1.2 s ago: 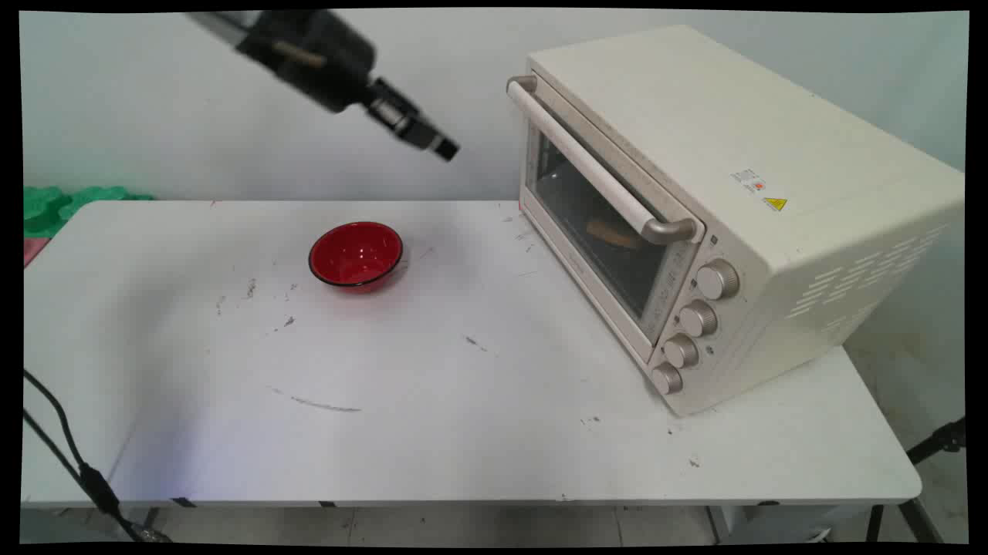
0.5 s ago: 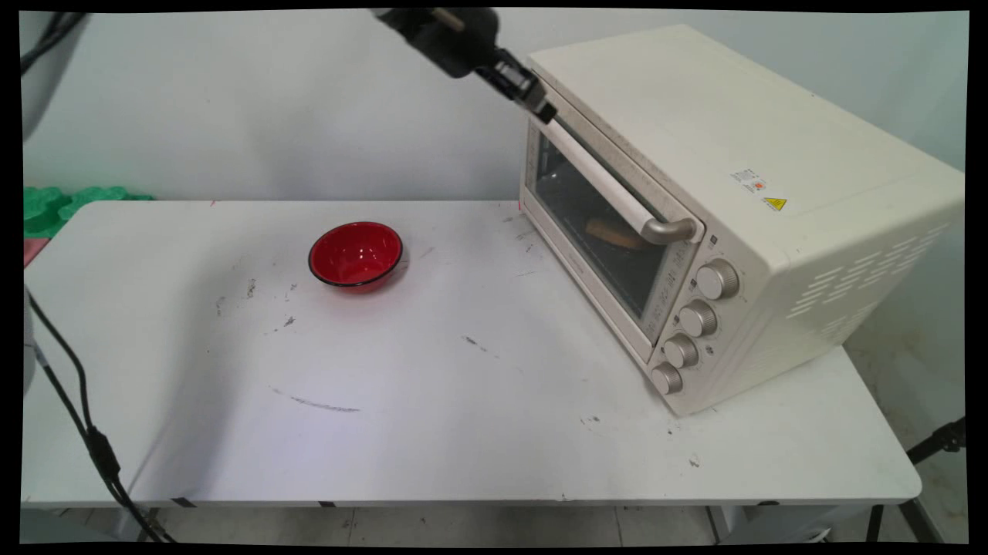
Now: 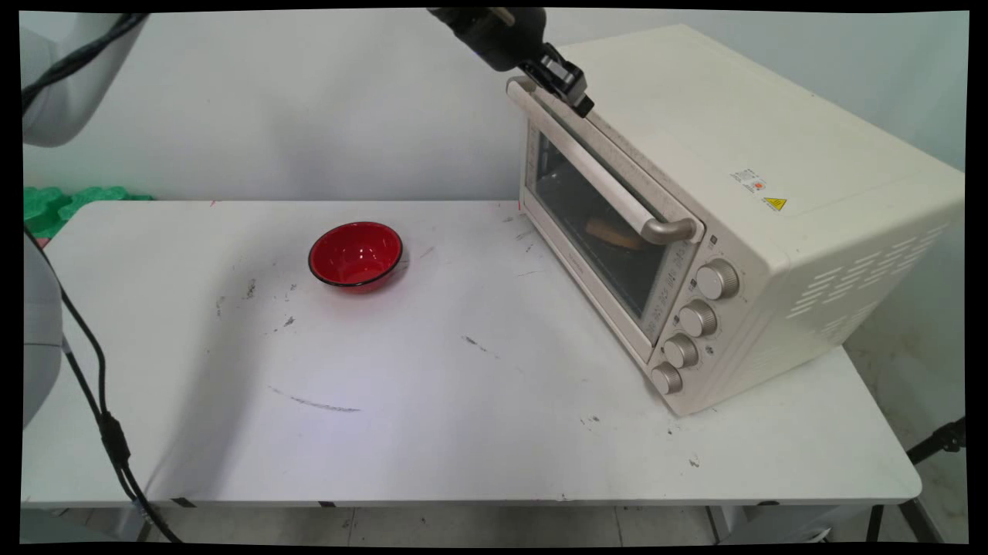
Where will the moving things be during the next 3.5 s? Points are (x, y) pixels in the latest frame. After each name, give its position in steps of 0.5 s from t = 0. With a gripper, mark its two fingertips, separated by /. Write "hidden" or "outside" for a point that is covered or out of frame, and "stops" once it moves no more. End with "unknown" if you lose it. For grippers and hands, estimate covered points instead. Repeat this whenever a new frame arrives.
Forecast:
toaster oven glass door: (599, 216) (599, 216) (598, 217) (590, 223) (582, 230) (562, 242) (541, 254) (528, 262)
robot gripper: (588, 111)/(579, 102) (589, 122)/(581, 112) (588, 133)/(580, 124) (576, 151)/(568, 141) (563, 168)/(556, 157) (532, 193)/(525, 183) (501, 219)/(494, 208) (480, 236)/(474, 225)

